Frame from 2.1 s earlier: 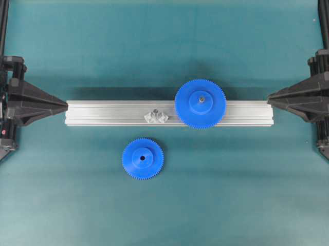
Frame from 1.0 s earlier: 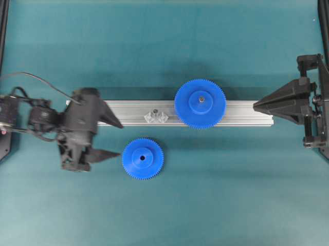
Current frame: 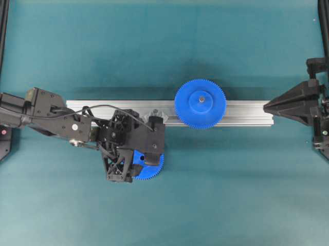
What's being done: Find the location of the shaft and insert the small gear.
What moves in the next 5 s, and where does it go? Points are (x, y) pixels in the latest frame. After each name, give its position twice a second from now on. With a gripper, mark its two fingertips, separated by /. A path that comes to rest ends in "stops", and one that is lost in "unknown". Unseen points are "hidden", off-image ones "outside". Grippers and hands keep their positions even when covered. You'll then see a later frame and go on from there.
small blue gear: (143, 159) (143, 159) (143, 159) (143, 159) (150, 145) (155, 124) (155, 117) (156, 113) stops
robot's left gripper: (158, 141)/(153, 174) (160, 147)/(154, 179) (157, 147)/(152, 179) (158, 151)/(154, 175) (163, 139)/(158, 165) (168, 103)/(165, 130) (165, 94)/(162, 121) (171, 99)/(168, 124) (172, 95)/(169, 119) (171, 93)/(169, 118) (170, 88)/(169, 120)
robot's right gripper: (270, 106)/(270, 100) (271, 106)/(271, 100) (272, 105)/(272, 100) (272, 106)/(272, 100) (278, 103)/(278, 98) (279, 104)/(279, 98) (279, 105)/(279, 100) (280, 105)/(279, 100) (282, 104)/(282, 99) stops

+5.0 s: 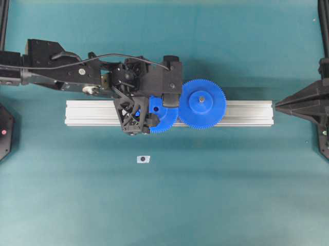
robot's left gripper: (170, 88)/(169, 120) (171, 78)/(171, 112) (168, 86)/(168, 96) (171, 103)/(171, 105) (169, 106)/(169, 108) (171, 114)/(171, 116) (169, 99)/(169, 101) (171, 104)/(171, 106) (168, 105)/(168, 107) (177, 105)/(177, 107) (175, 100)/(176, 102)

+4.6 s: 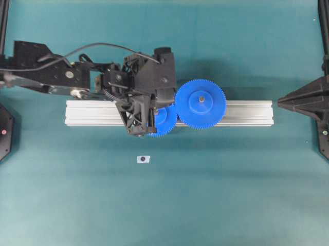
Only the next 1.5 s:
robot's left gripper: (179, 102)/(179, 104) (175, 100)/(175, 102) (160, 107)/(160, 109) (148, 106)/(148, 110)

